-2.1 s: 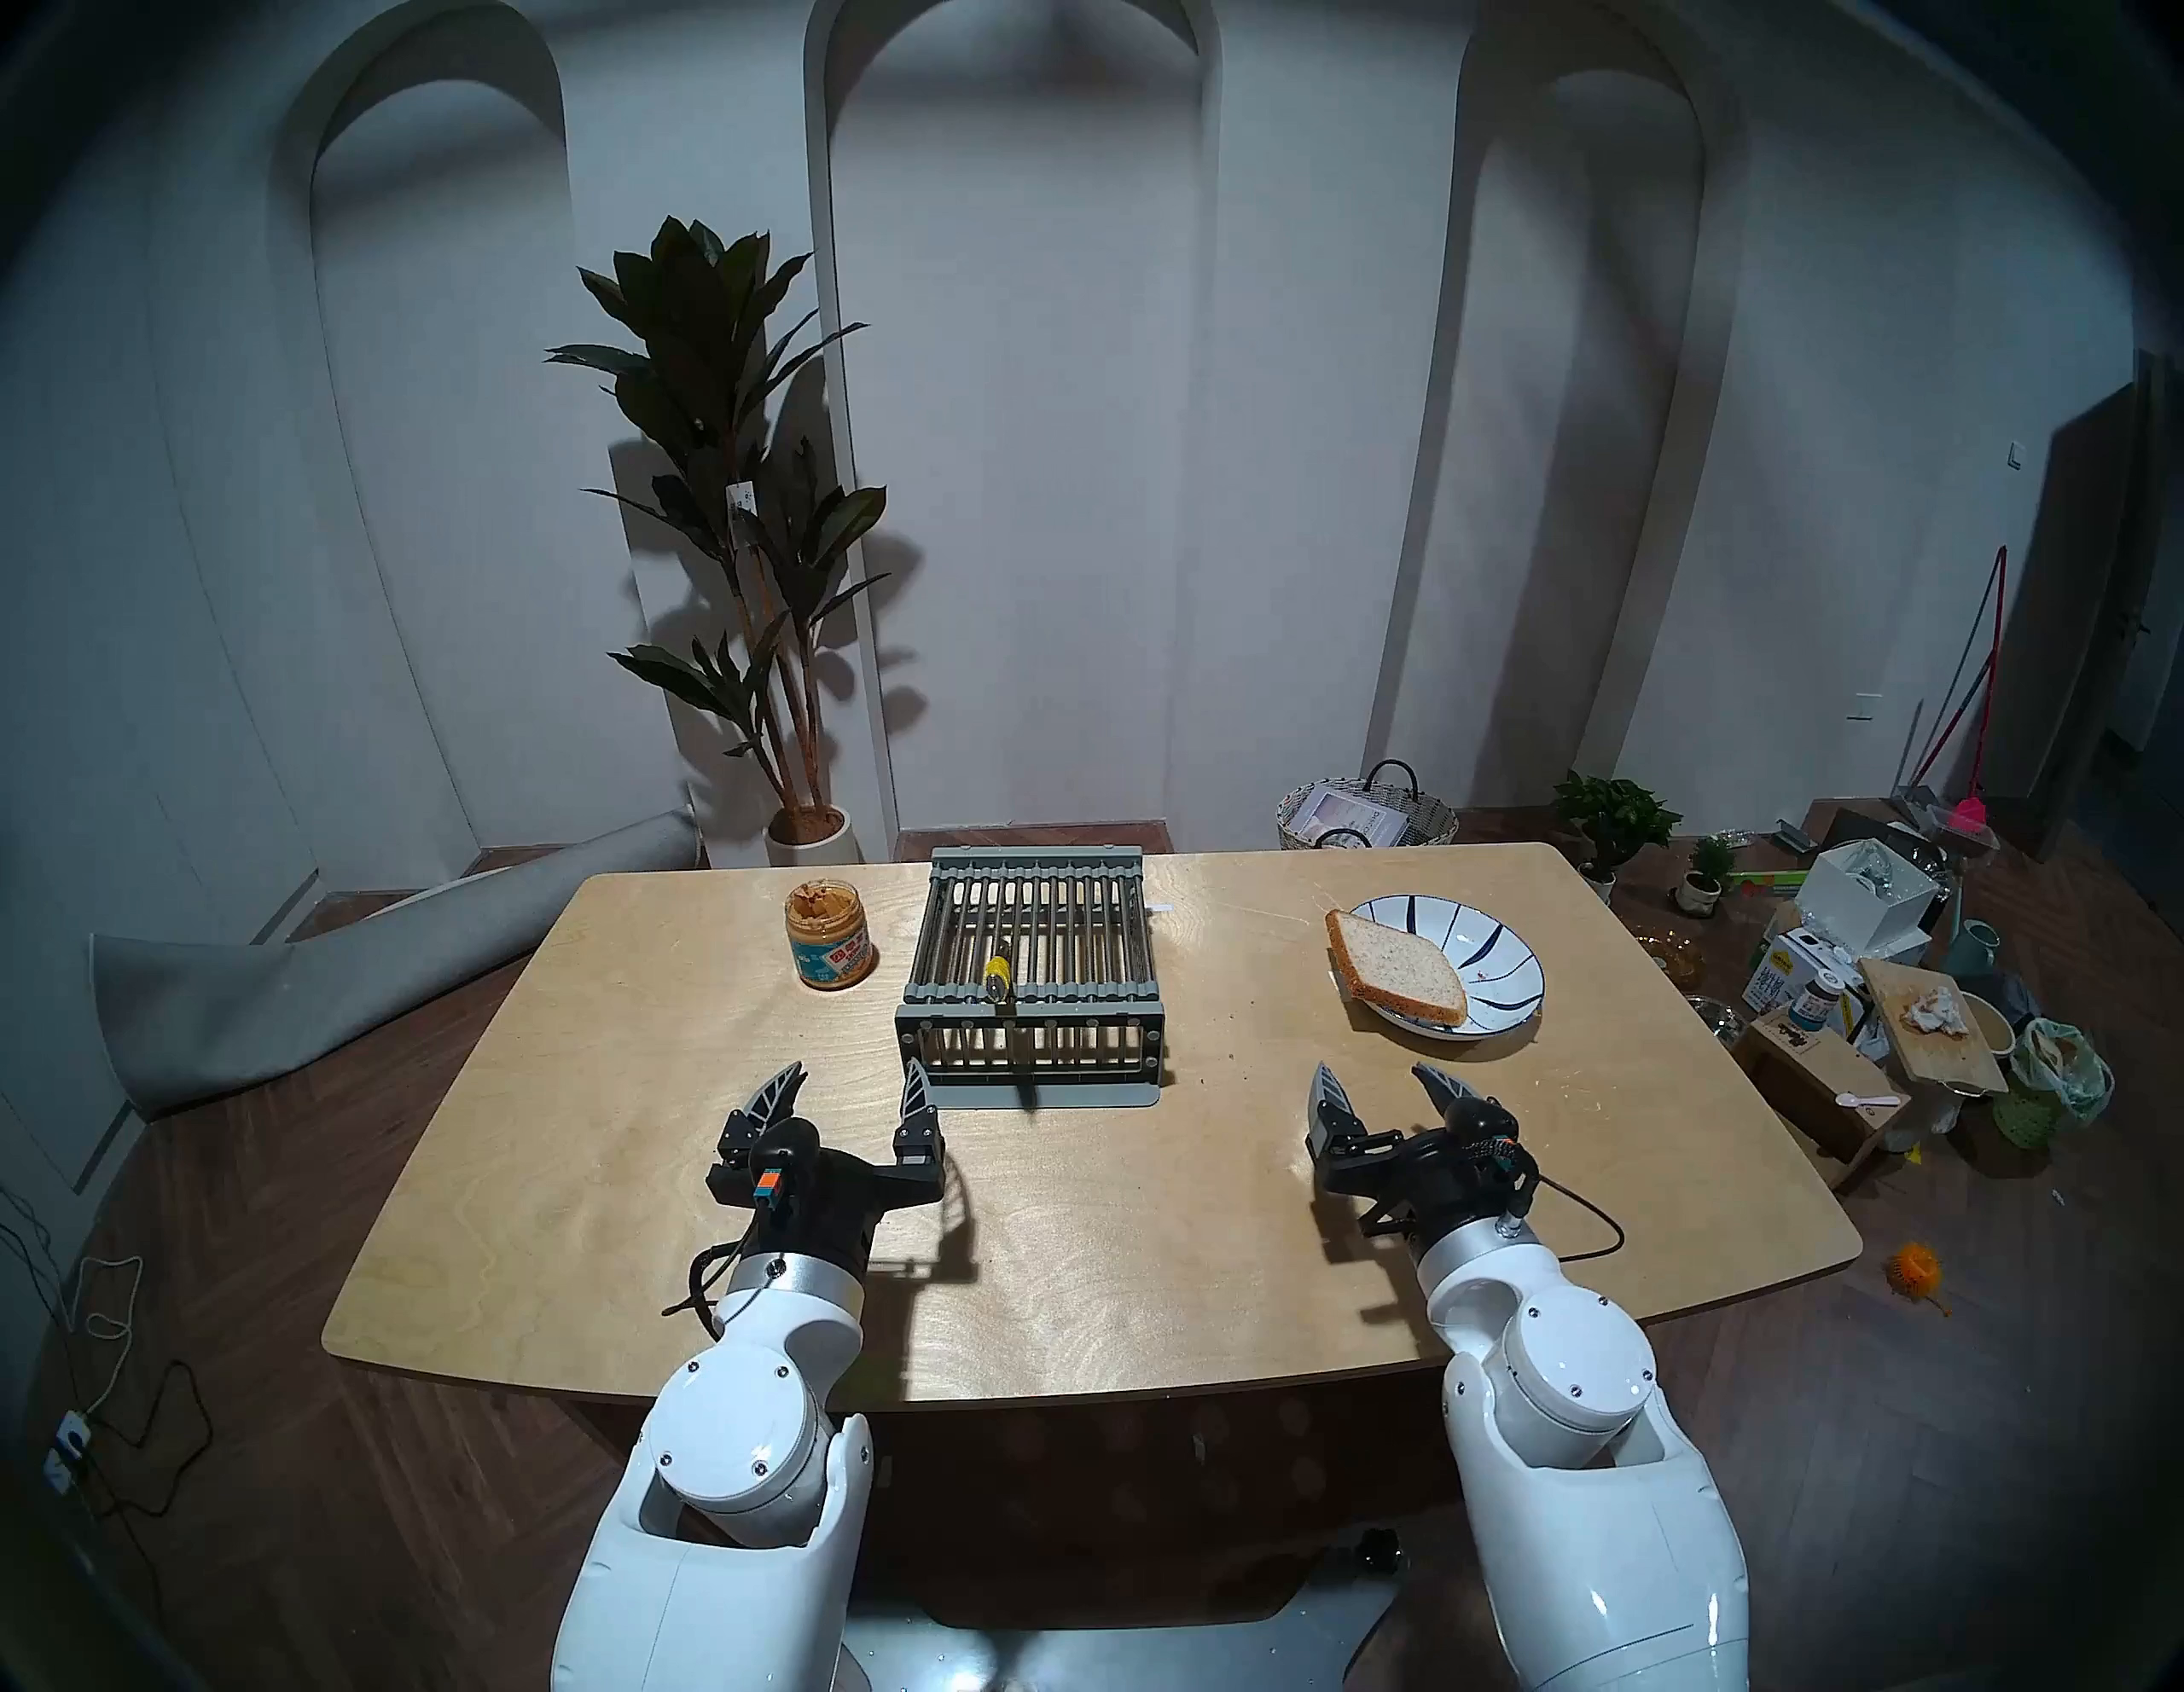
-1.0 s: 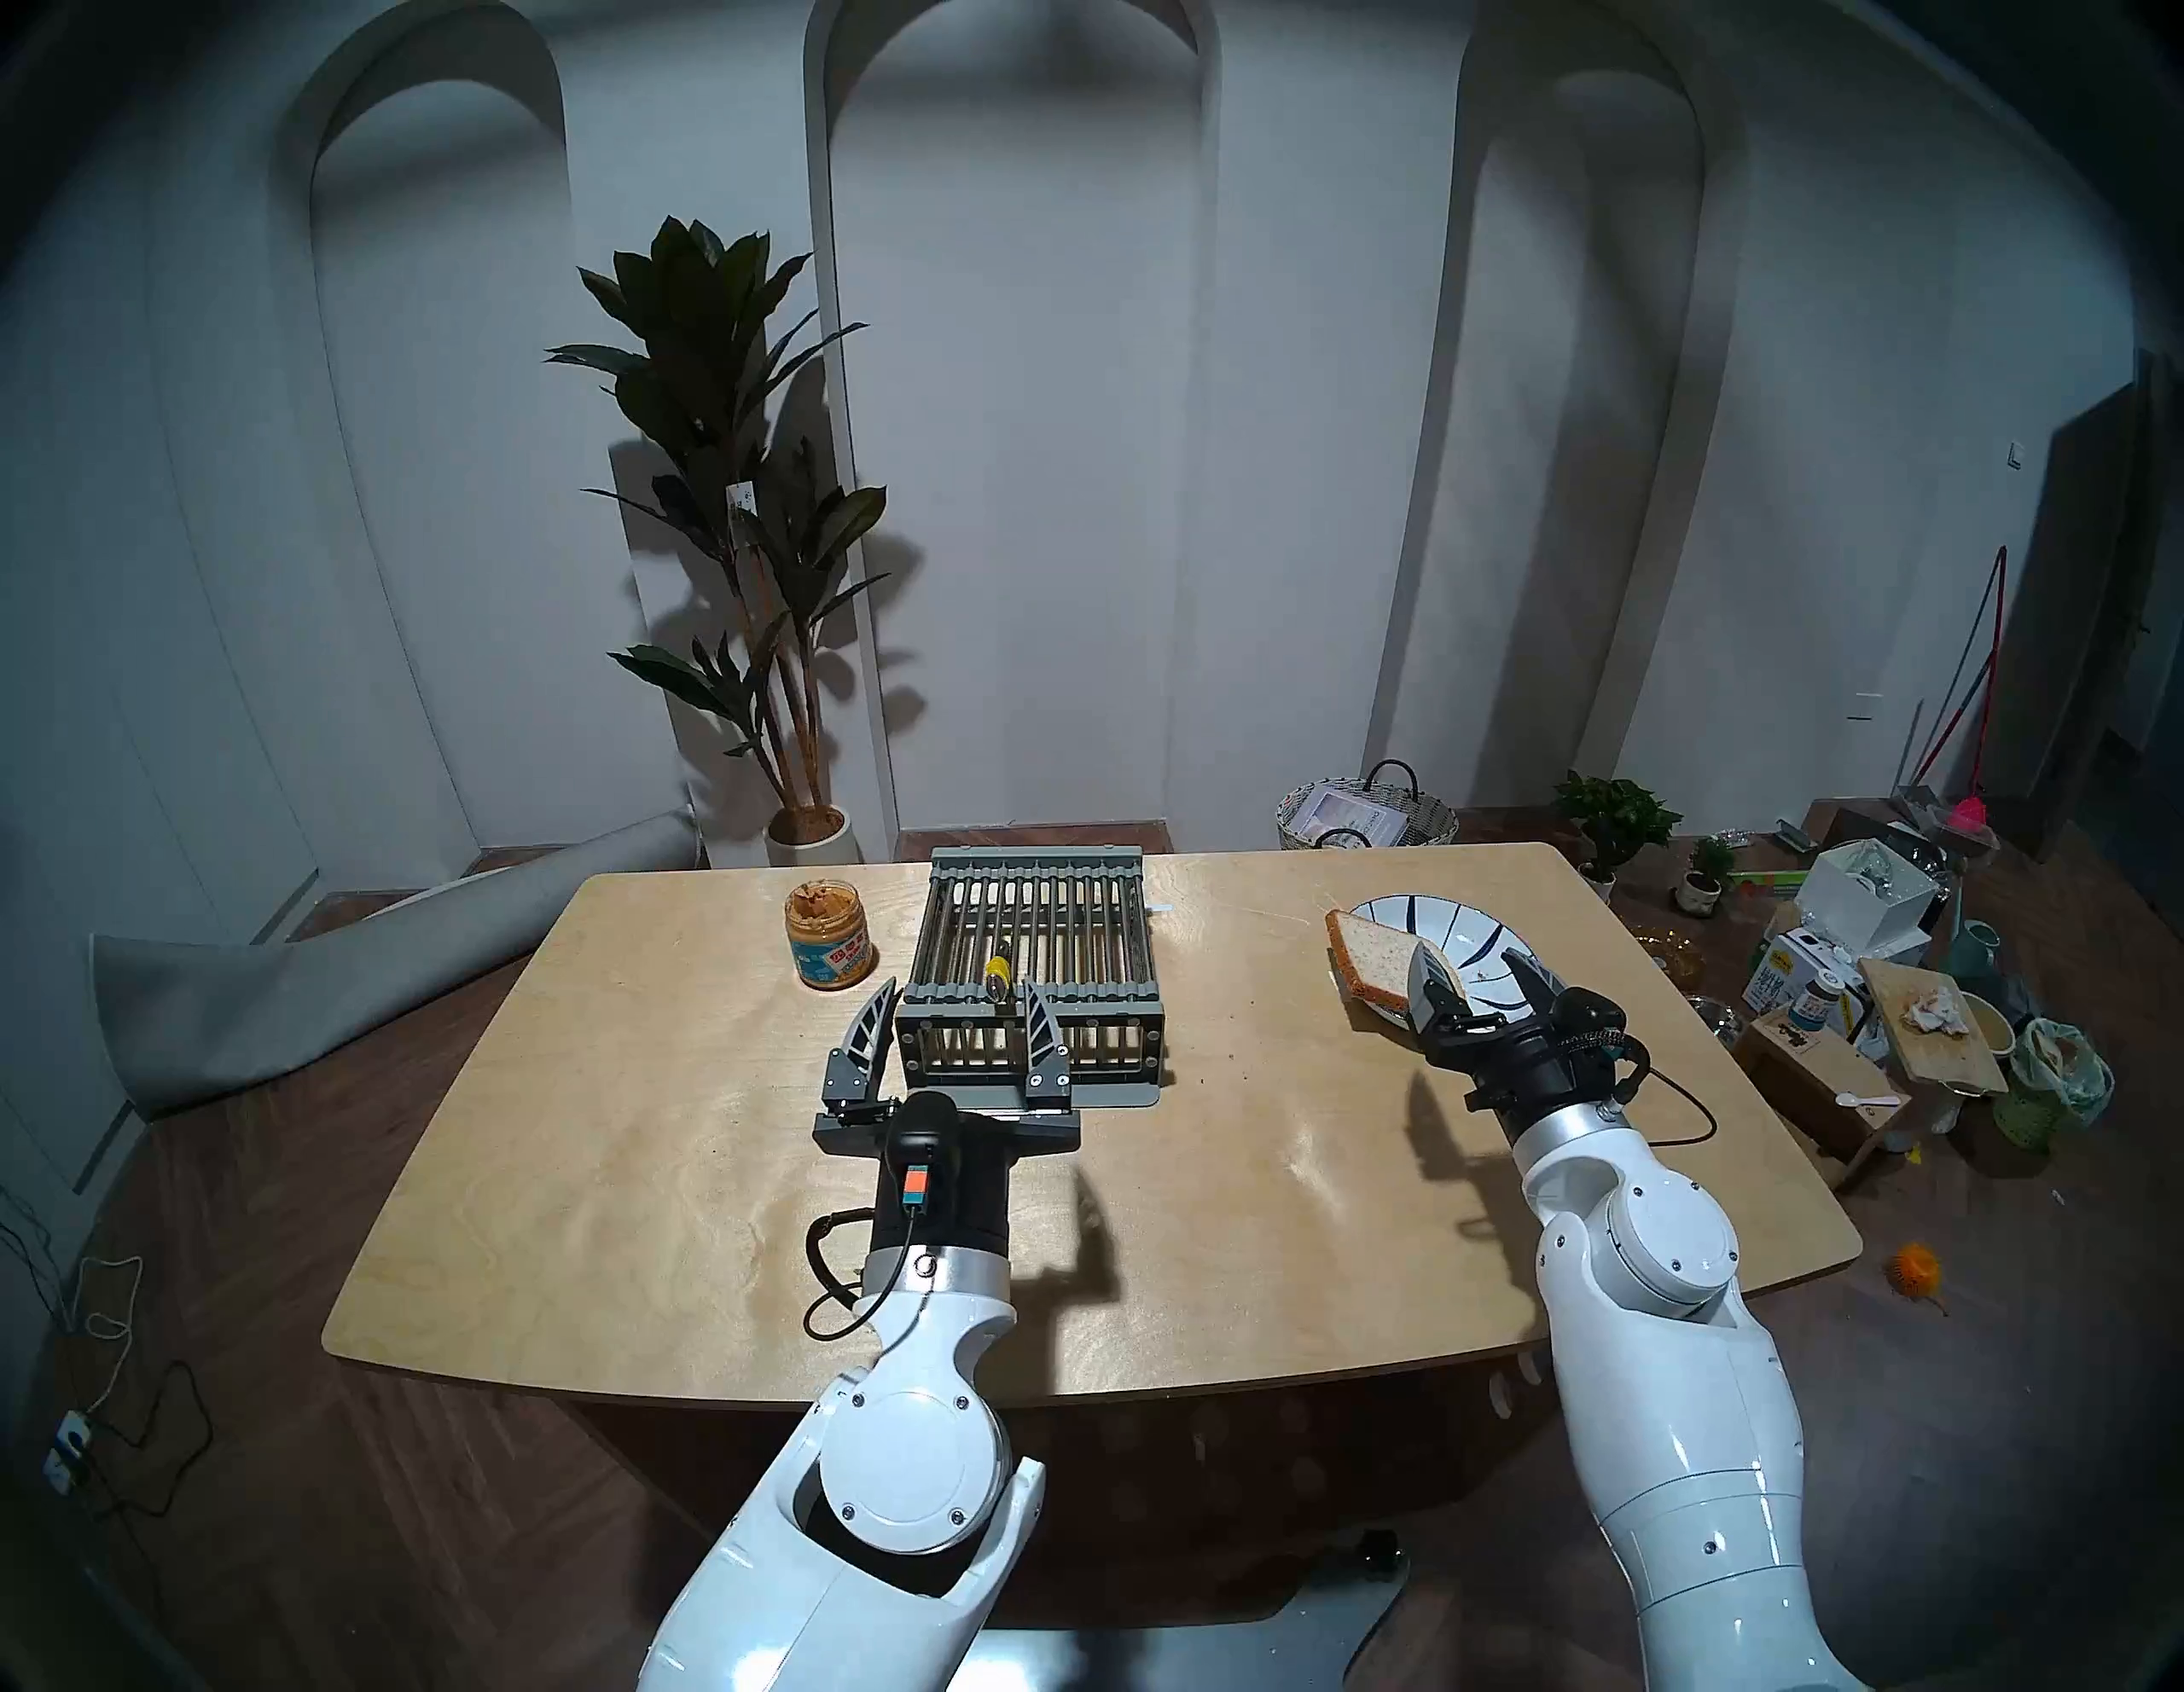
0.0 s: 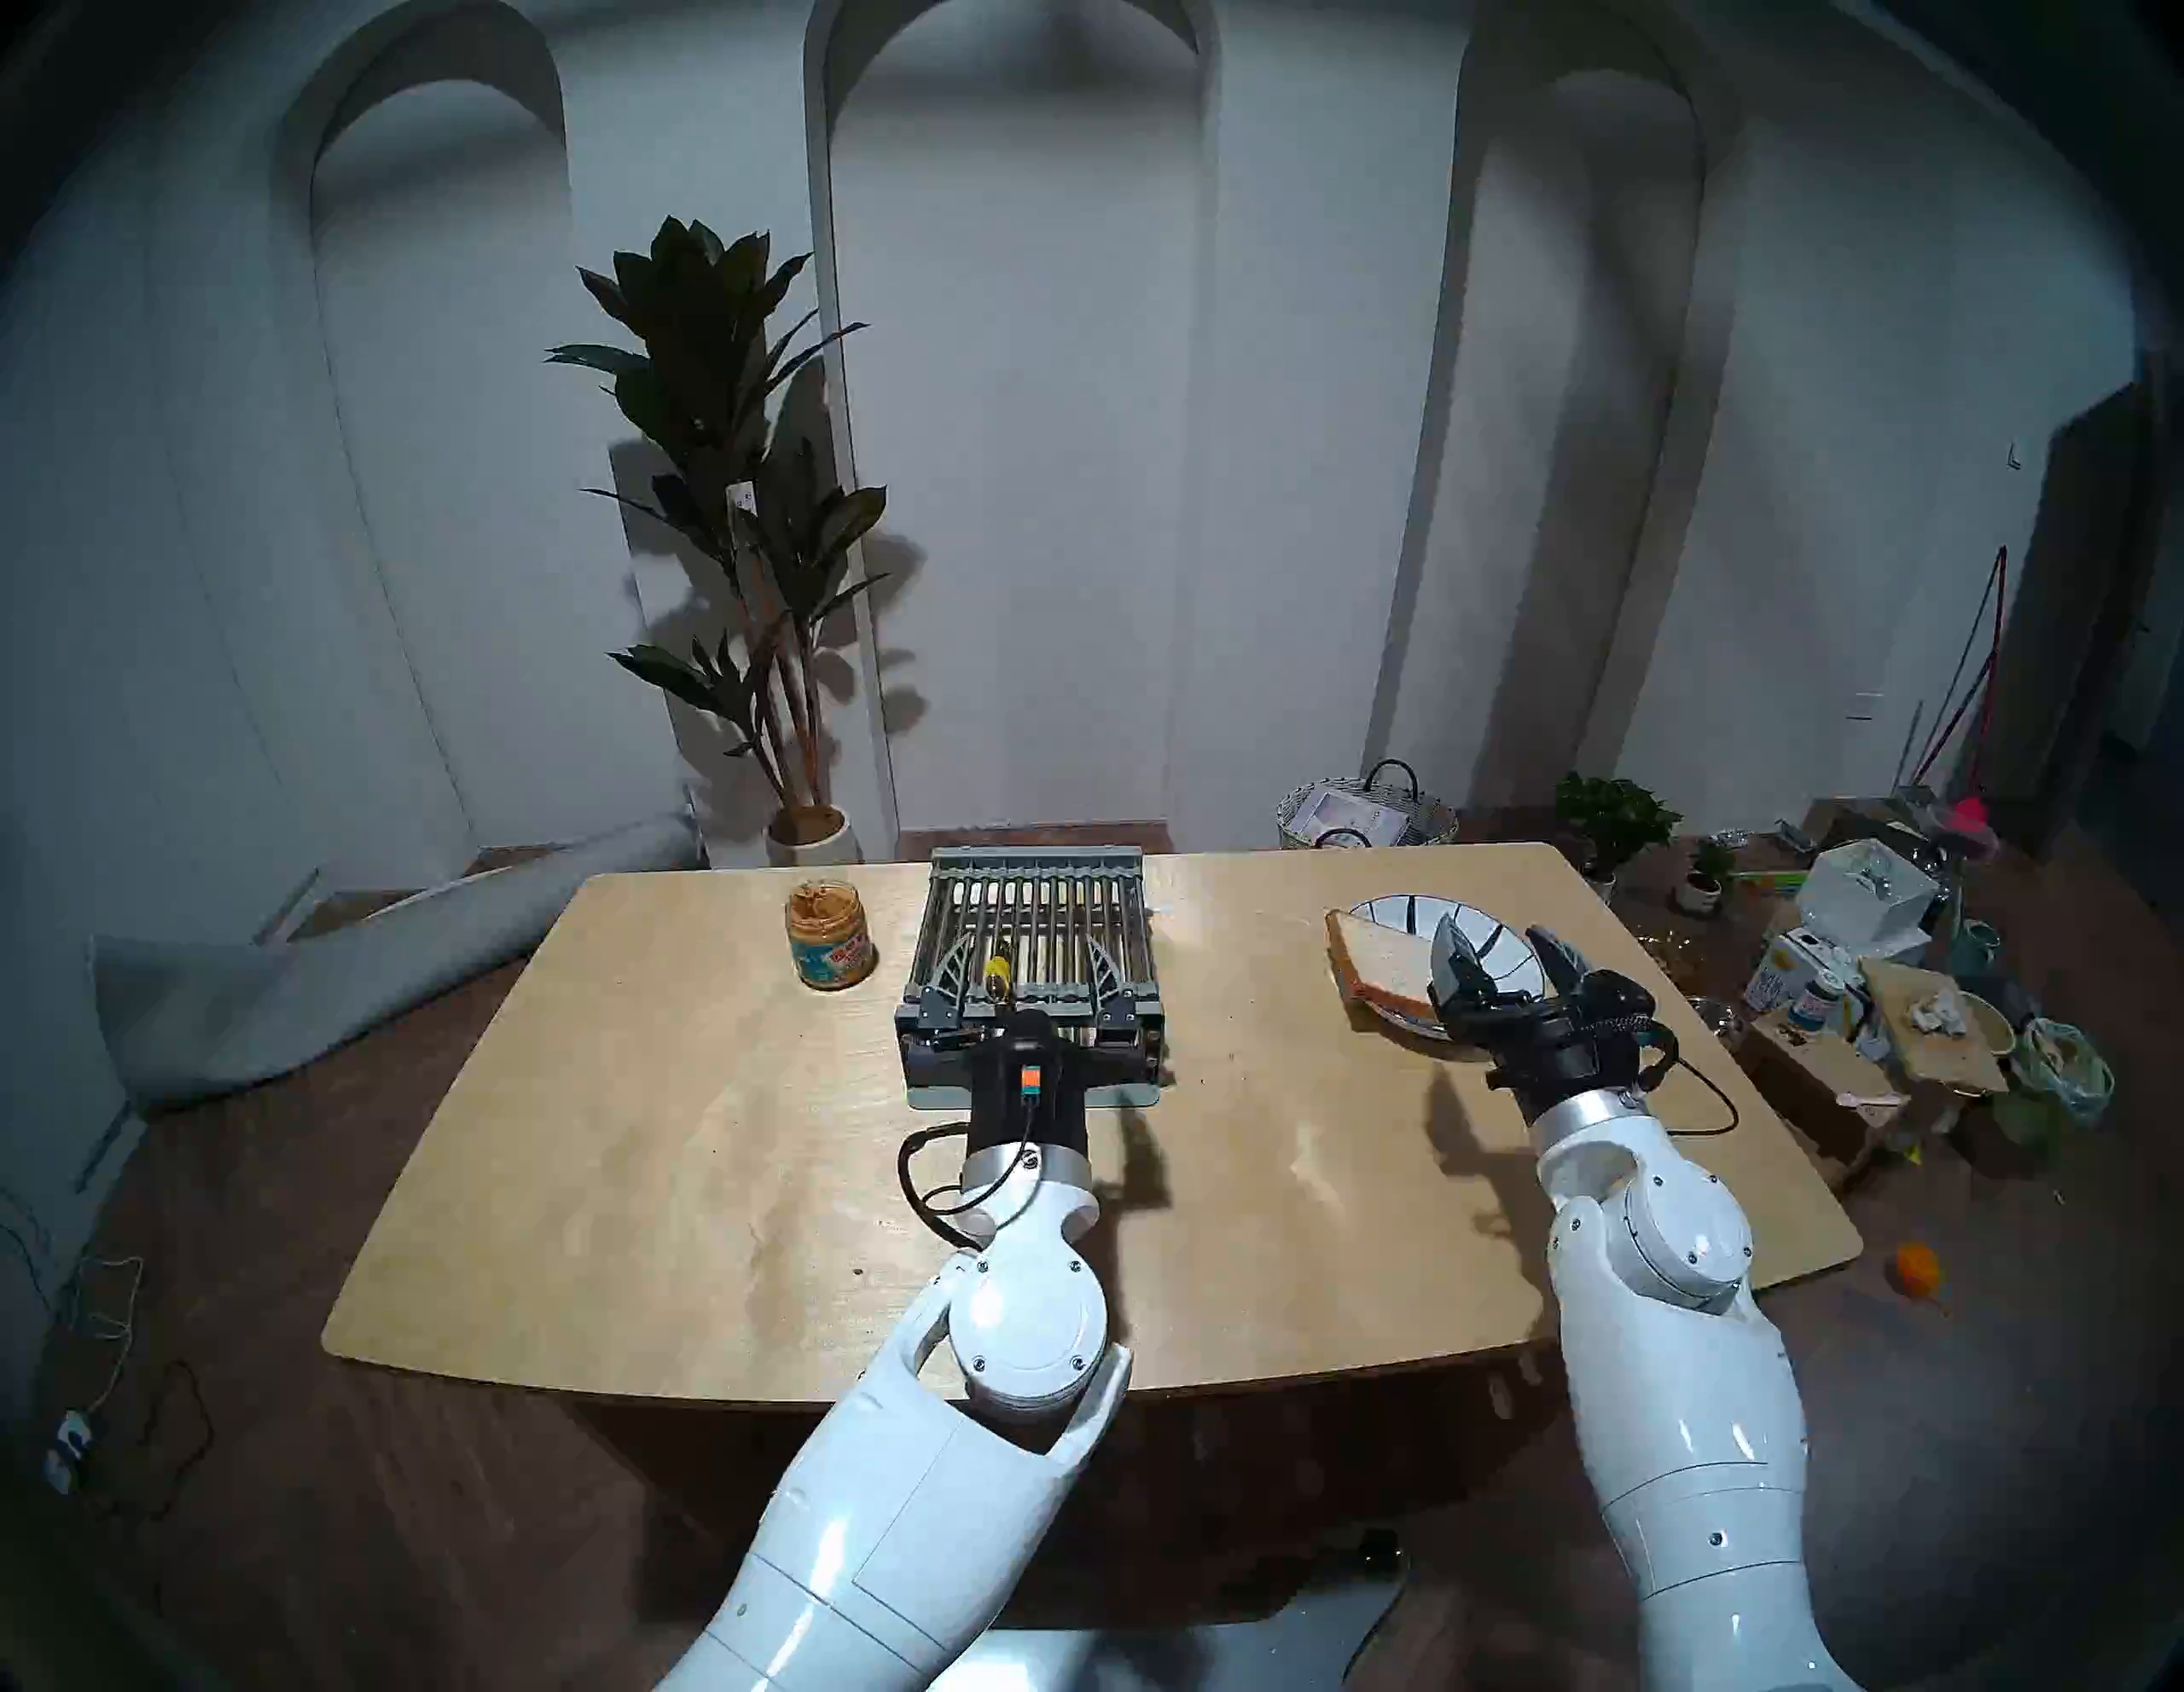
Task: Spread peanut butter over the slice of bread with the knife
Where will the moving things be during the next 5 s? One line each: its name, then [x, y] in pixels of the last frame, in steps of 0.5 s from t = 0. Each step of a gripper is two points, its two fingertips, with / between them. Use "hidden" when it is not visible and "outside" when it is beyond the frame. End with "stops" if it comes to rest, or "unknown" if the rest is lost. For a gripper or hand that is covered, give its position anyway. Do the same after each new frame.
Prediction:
yellow-handled knife: [1003, 1013] [1003, 1013] [1003, 1013] [1003, 1013] [1003, 1013] [1003, 1013] [1003, 1013] [1003, 1013] [1009, 999] [1016, 985] [1019, 967]
robot's left gripper: [967, 940]/[1078, 941] [945, 934]/[1050, 925] [949, 946]/[1051, 929] [954, 967]/[1052, 953] [941, 950]/[1039, 935] [943, 957]/[1039, 941] [951, 950]/[1040, 935] [959, 951]/[1019, 939] [982, 944]/[998, 941] [995, 923]/[1008, 921] [999, 895]/[1010, 893]

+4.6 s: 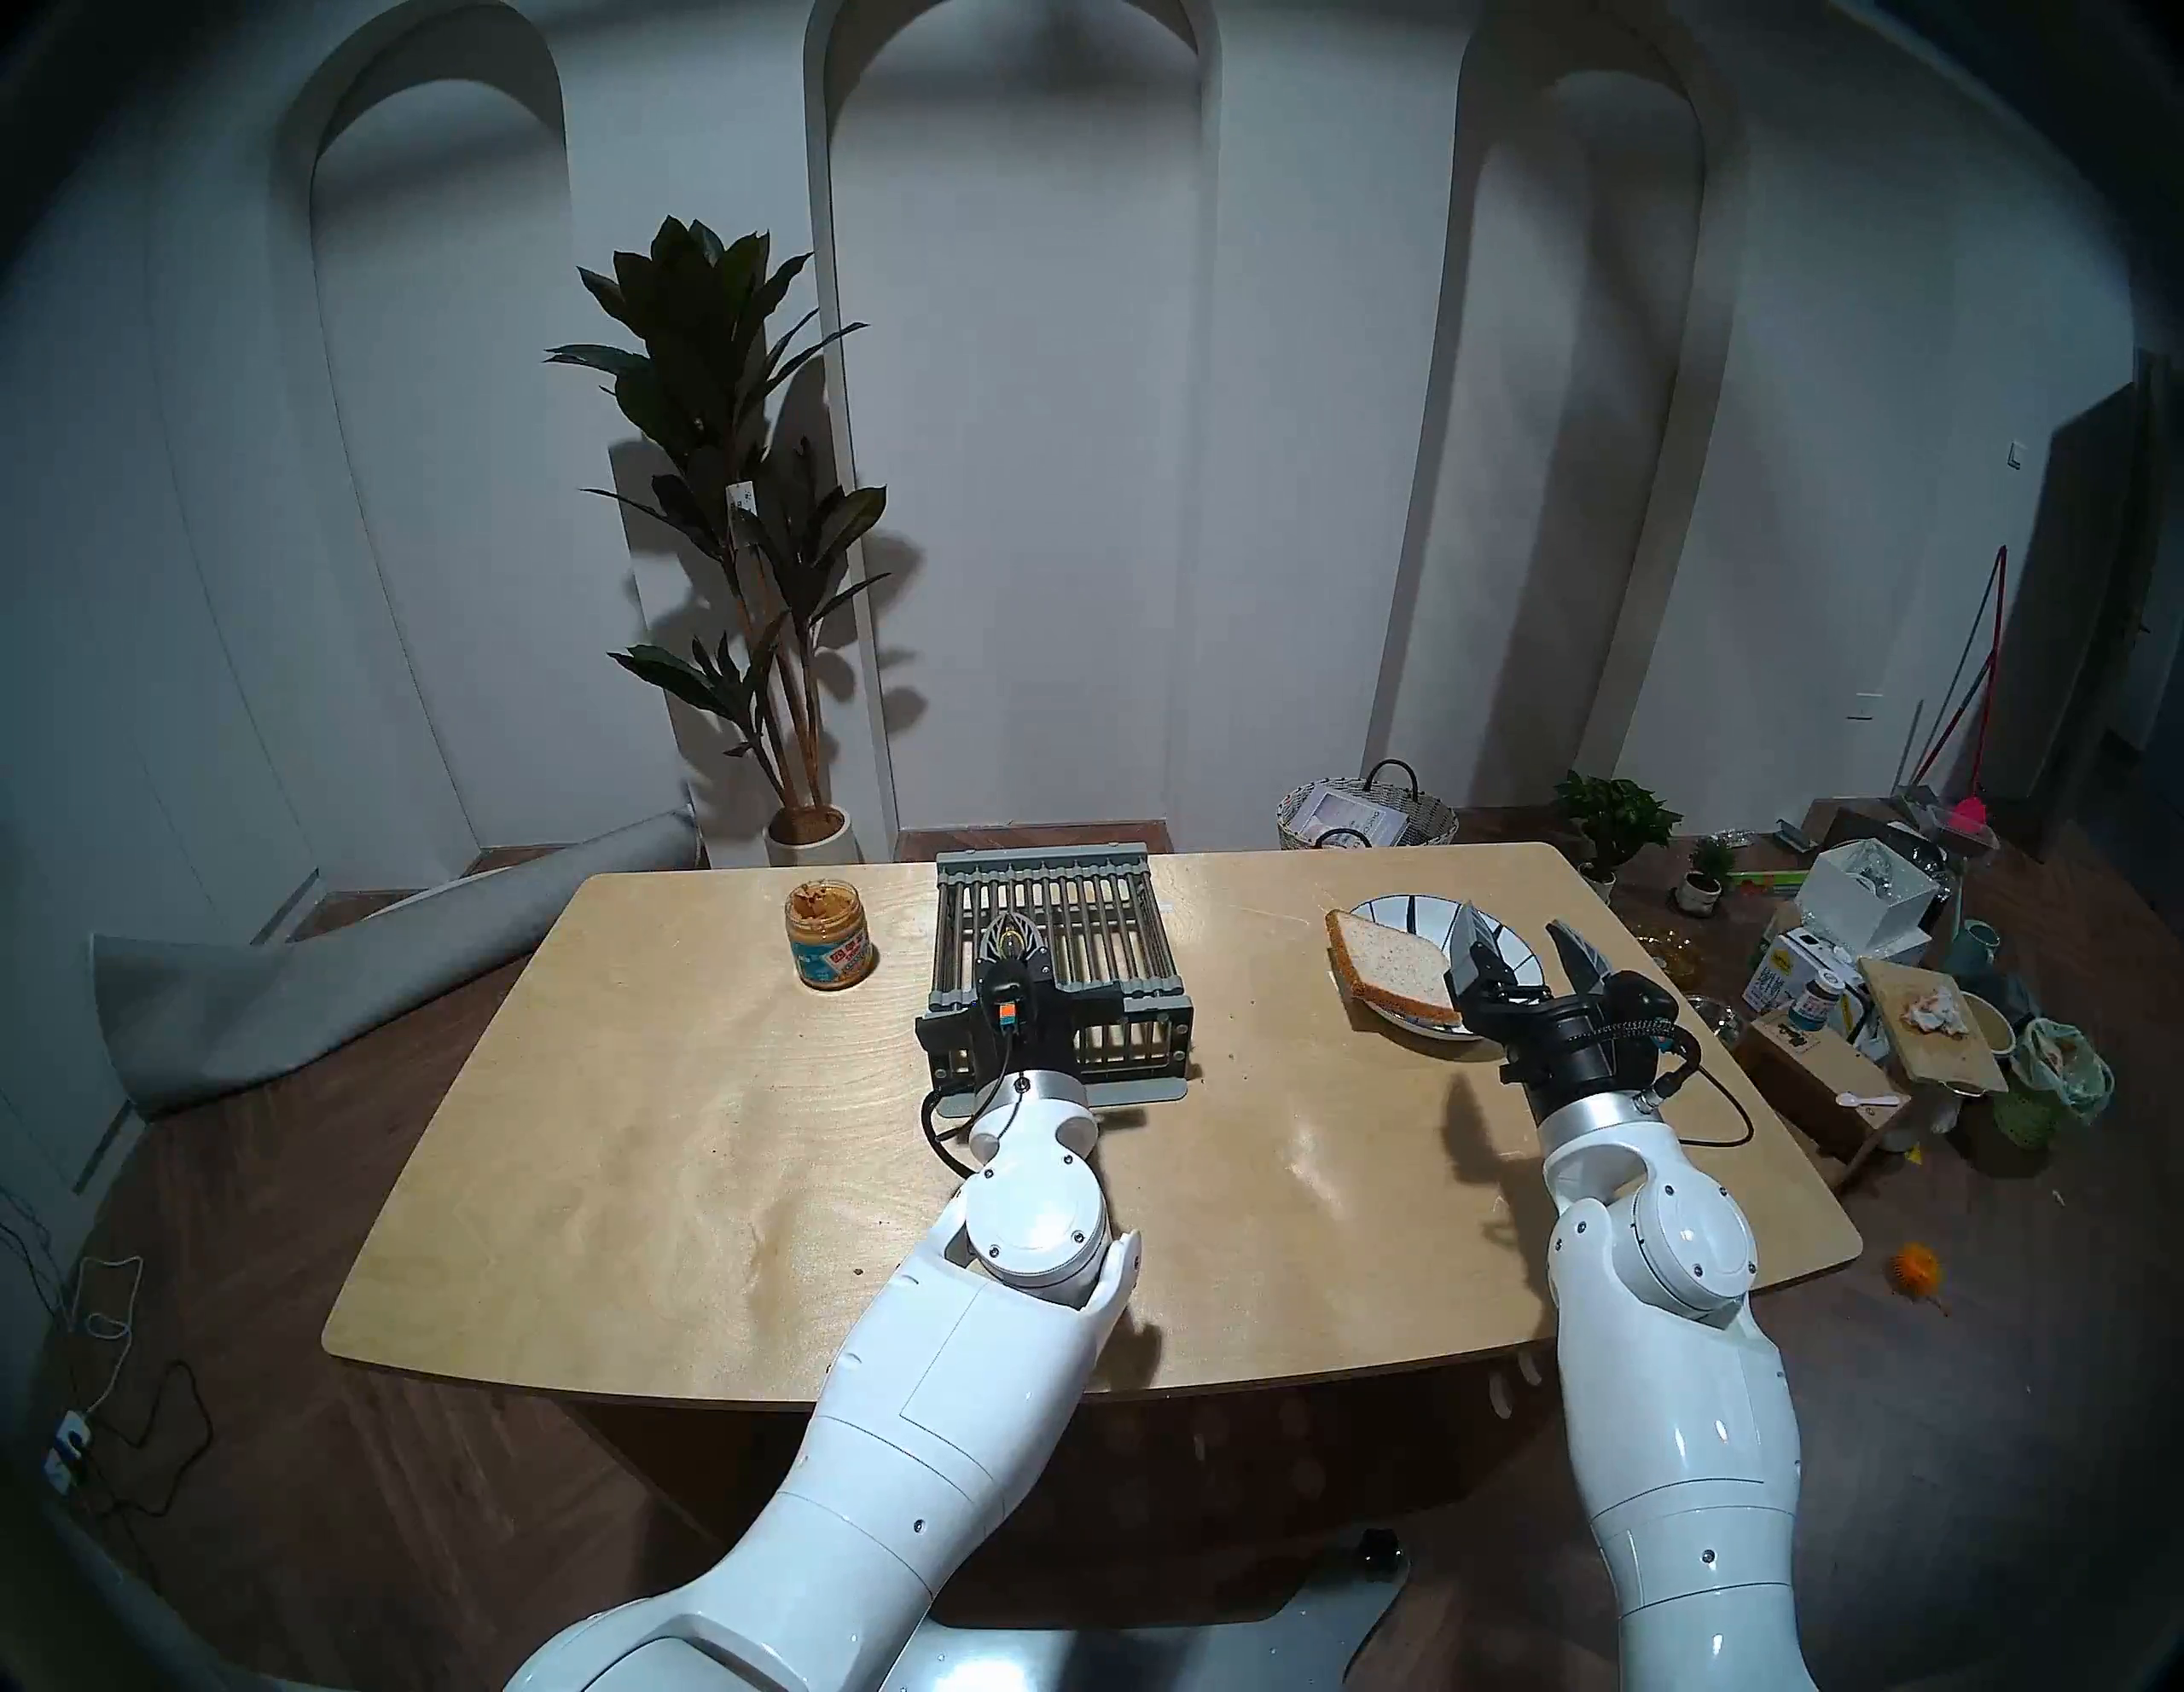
yellow-handled knife: [1017, 982] [1019, 963] [1014, 930] [1002, 889] [949, 867] [895, 855] [871, 840] stops
robot's left gripper: [997, 917]/[1009, 915] [1001, 892]/[1012, 891] [1008, 874]/[1019, 872] [996, 798]/[1009, 799] [932, 786]/[941, 790] [901, 810]/[909, 815] [892, 804]/[899, 810] [885, 793]/[891, 799] [889, 803]/[894, 810] [889, 796]/[895, 803] [876, 811]/[881, 817]
robot's right gripper: [1536, 916]/[1454, 899] [1538, 914]/[1456, 896] [1535, 912]/[1455, 895] [1521, 911]/[1440, 895] [1504, 891]/[1420, 881] [1507, 854]/[1417, 845] [1492, 864]/[1400, 854] [1481, 870]/[1388, 860] [1476, 873]/[1384, 864] stops

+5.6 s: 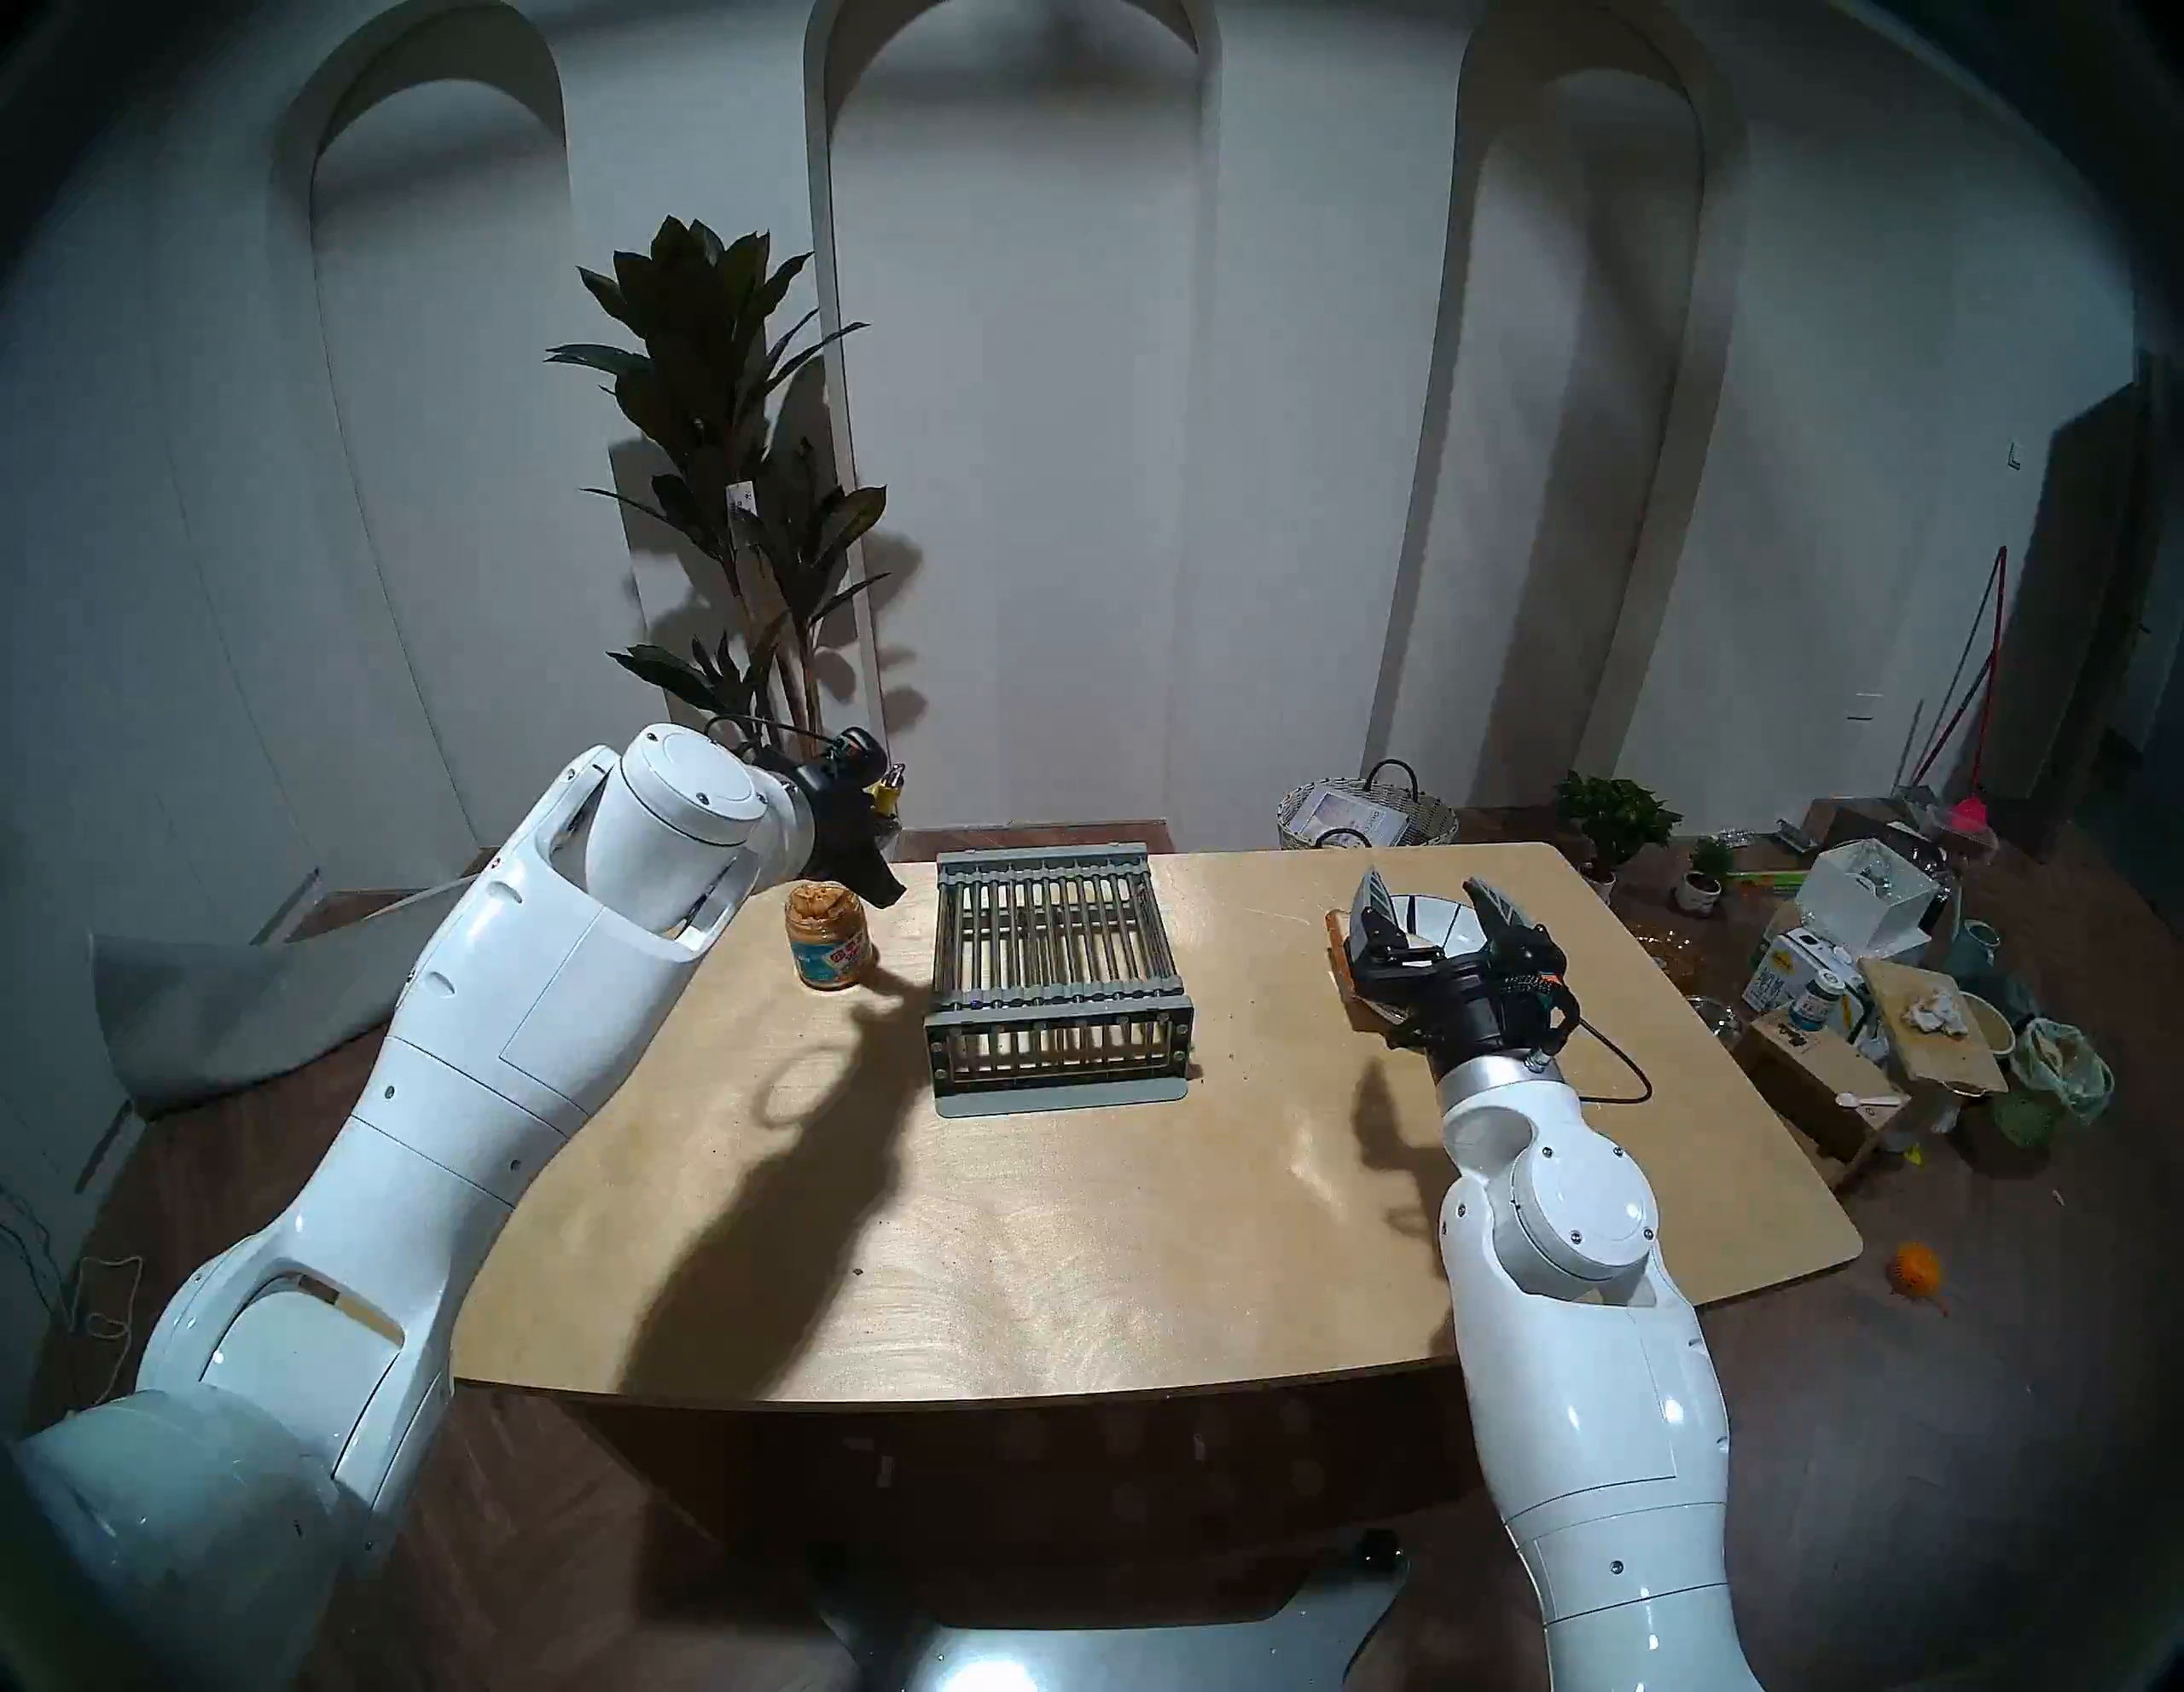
yellow-handled knife: [857, 843] [855, 858] [852, 874] [845, 882] [835, 890] [833, 894] [831, 889] [827, 881] [824, 873] stops

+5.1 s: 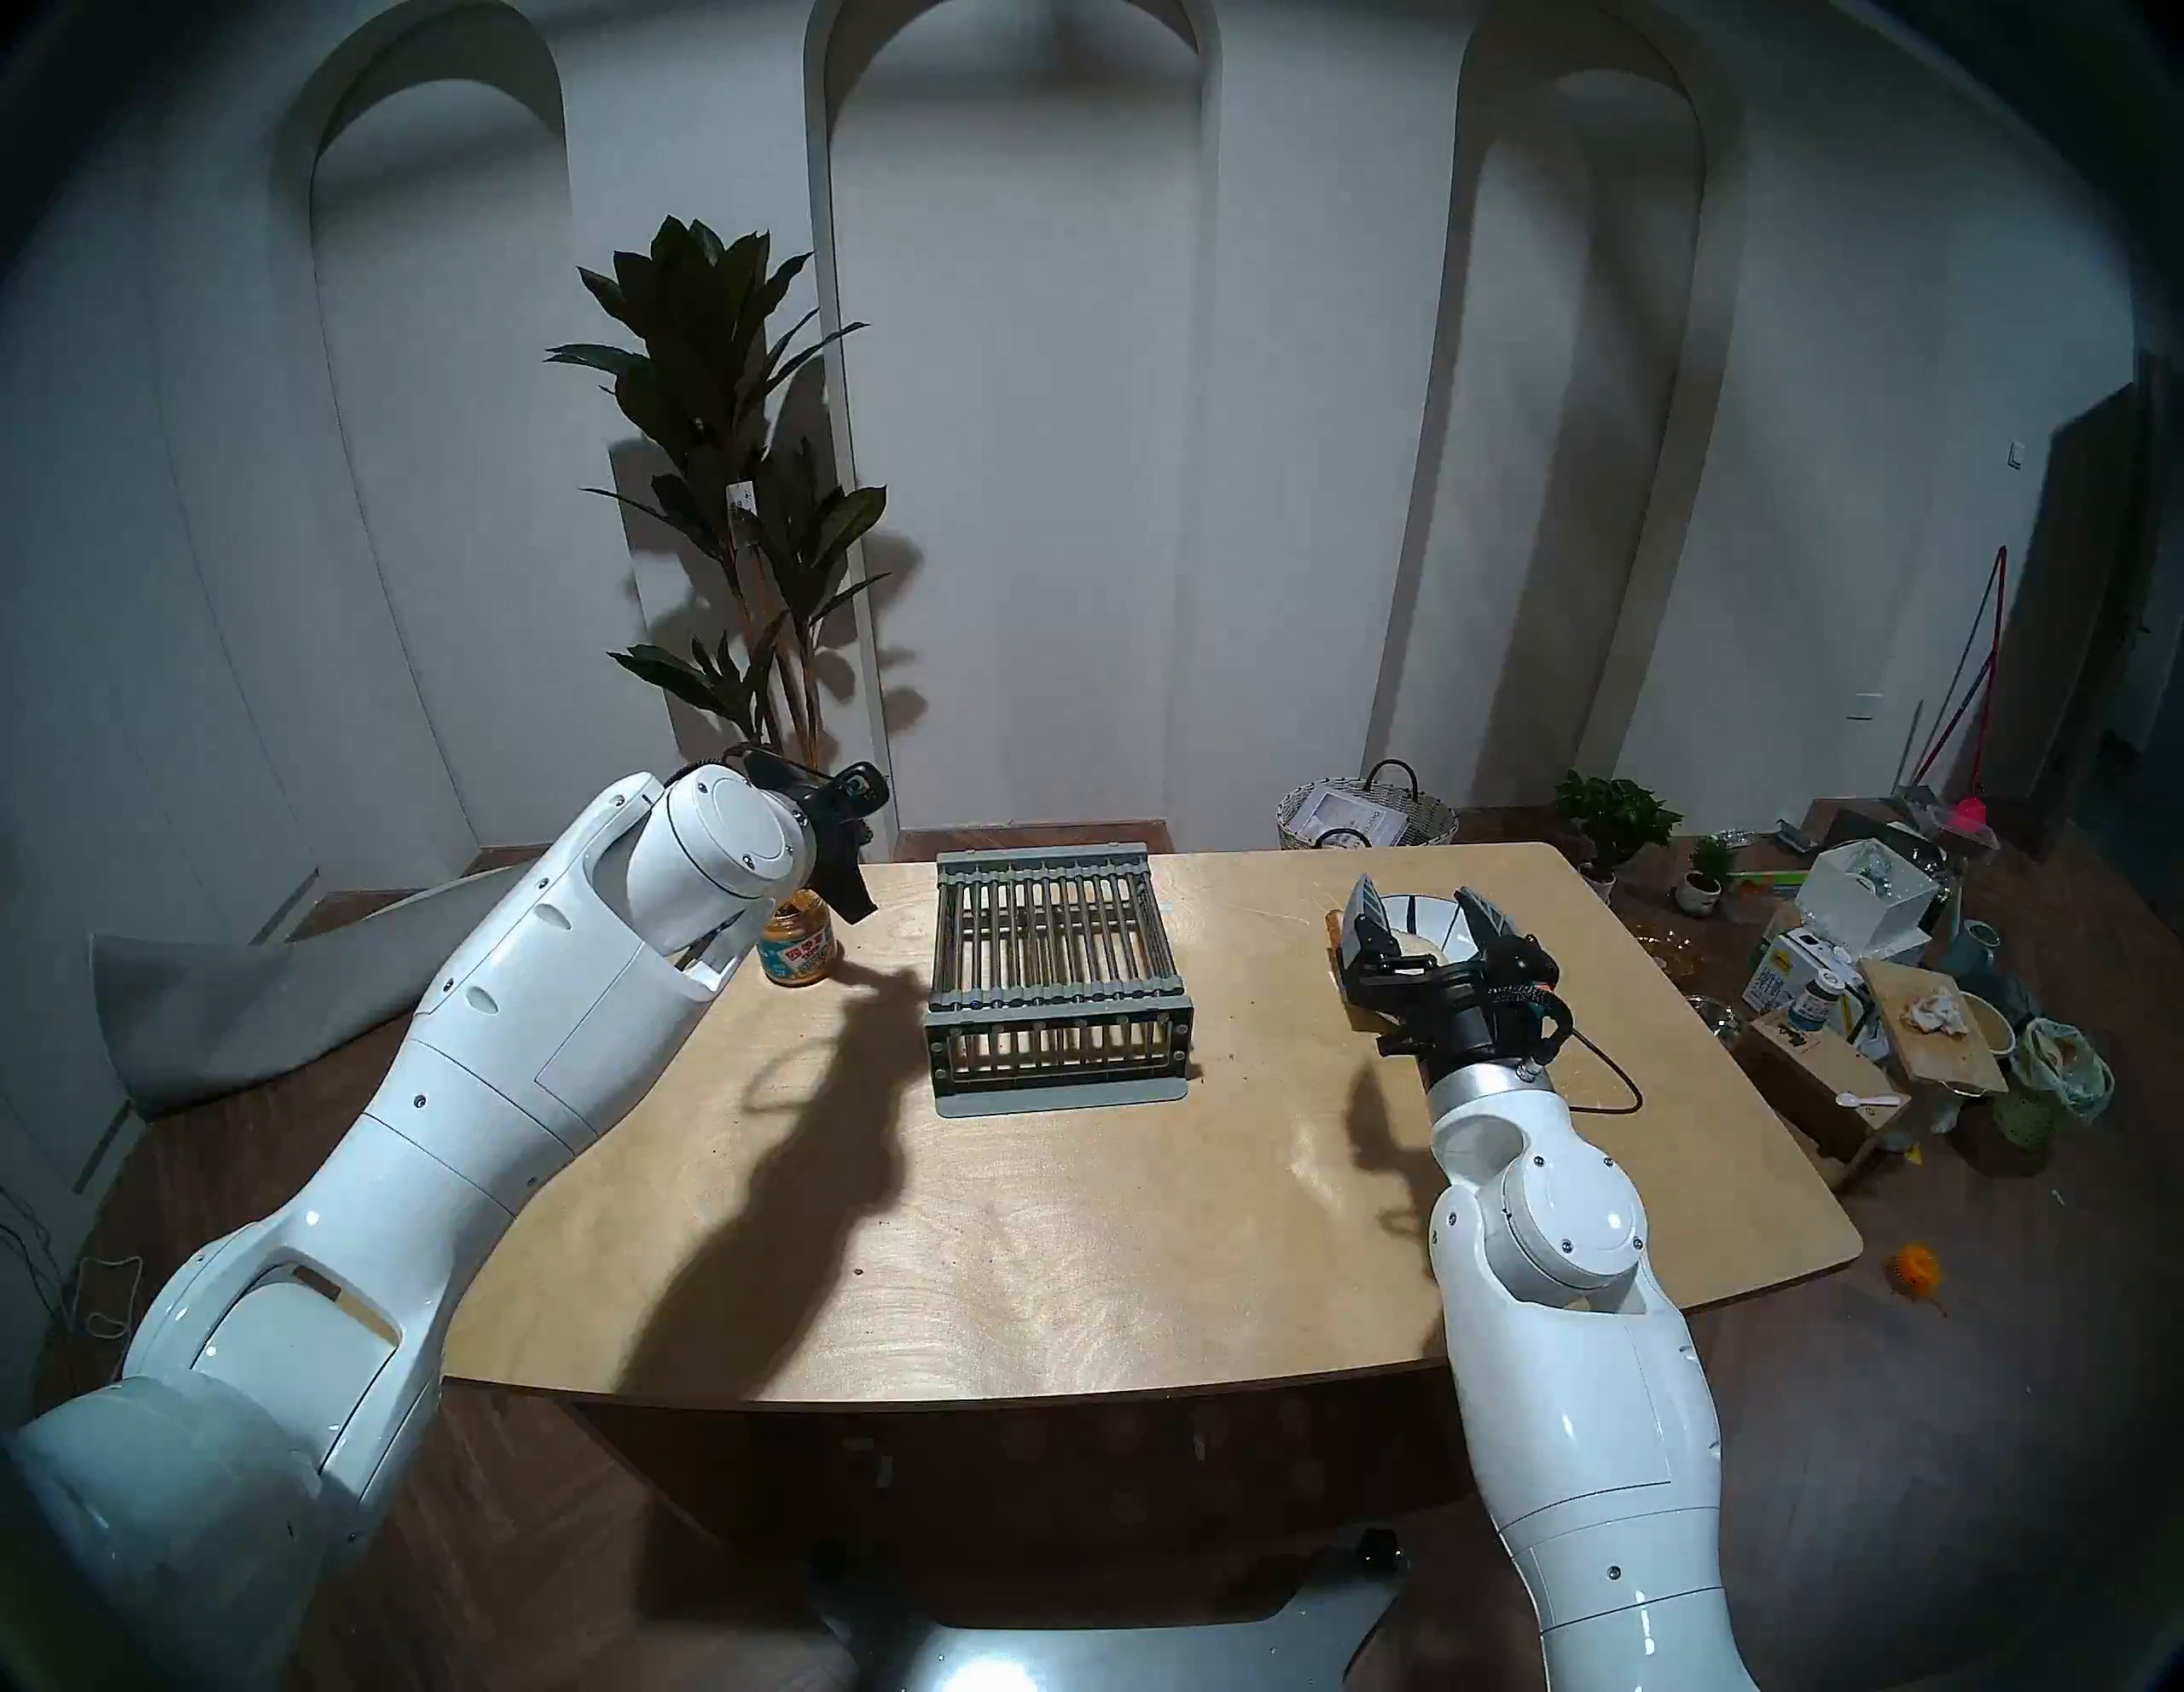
yellow-handled knife: [819, 860] [834, 846] [848, 831] [854, 808] [883, 785] [926, 762] [990, 744] [1061, 735] [1104, 732] [1140, 730] [1181, 728]
robot's left gripper: [852, 818]/[856, 824] [853, 811]/[857, 817] [893, 809]/[897, 815] [890, 776]/[894, 782] [917, 747]/[922, 753] [963, 695]/[969, 702] [1014, 684]/[1020, 690] [1080, 679]/[1087, 684] [1124, 651]/[1131, 655] [1145, 679]/[1152, 681] [1188, 689]/[1194, 690]
robot's right gripper: [1444, 885]/[1351, 874] [1442, 885]/[1349, 873] [1450, 885]/[1357, 873] [1463, 885]/[1371, 872] [1472, 885]/[1381, 872] [1513, 865]/[1419, 852] [1575, 832]/[1479, 821] [1615, 797]/[1515, 793] [1633, 794]/[1532, 806] [1653, 879]/[1560, 887] [1644, 944]/[1558, 939]

